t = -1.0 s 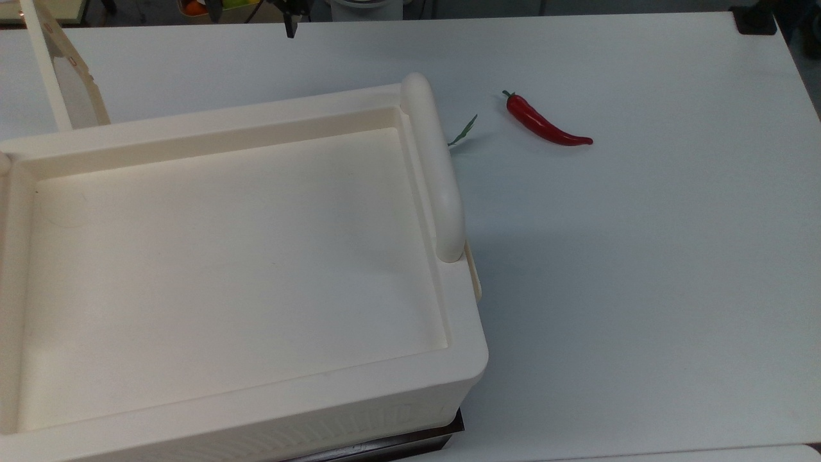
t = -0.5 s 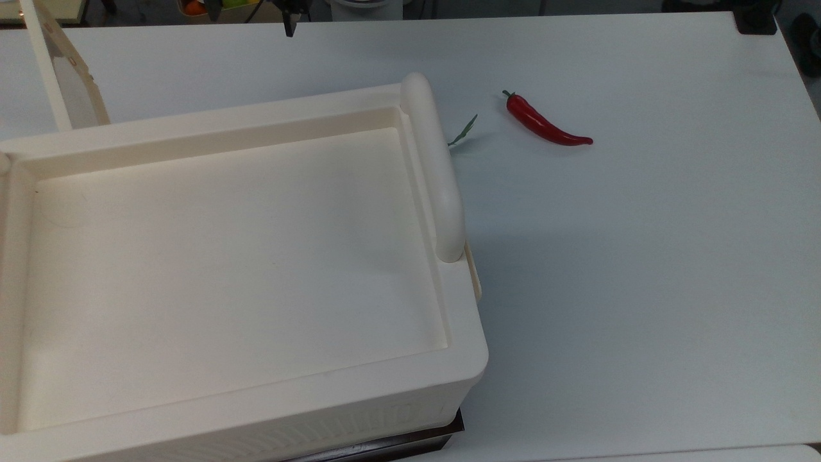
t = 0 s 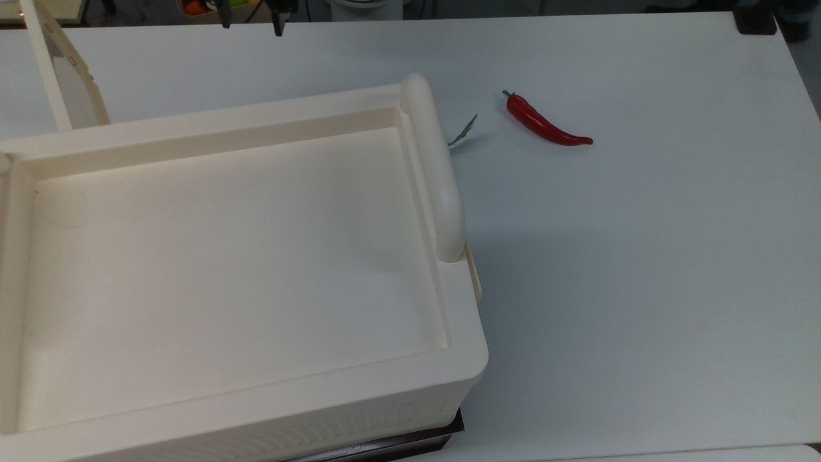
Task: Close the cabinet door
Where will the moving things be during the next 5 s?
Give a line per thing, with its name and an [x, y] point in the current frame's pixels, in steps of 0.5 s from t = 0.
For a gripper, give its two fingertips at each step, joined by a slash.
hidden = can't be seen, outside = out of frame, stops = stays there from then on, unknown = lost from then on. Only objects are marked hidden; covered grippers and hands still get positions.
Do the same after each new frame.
cream cabinet door: [80, 98] [80, 98] [80, 98] [80, 98] [80, 98] [108, 98] [179, 106] [224, 118] hidden hidden hidden
gripper: [230, 26]/[280, 34] outside outside outside outside [38, 30]/[39, 29] [138, 13]/[138, 13] [235, 87]/[235, 86] [309, 155]/[310, 155] [311, 164]/[312, 164] [308, 134]/[309, 134]

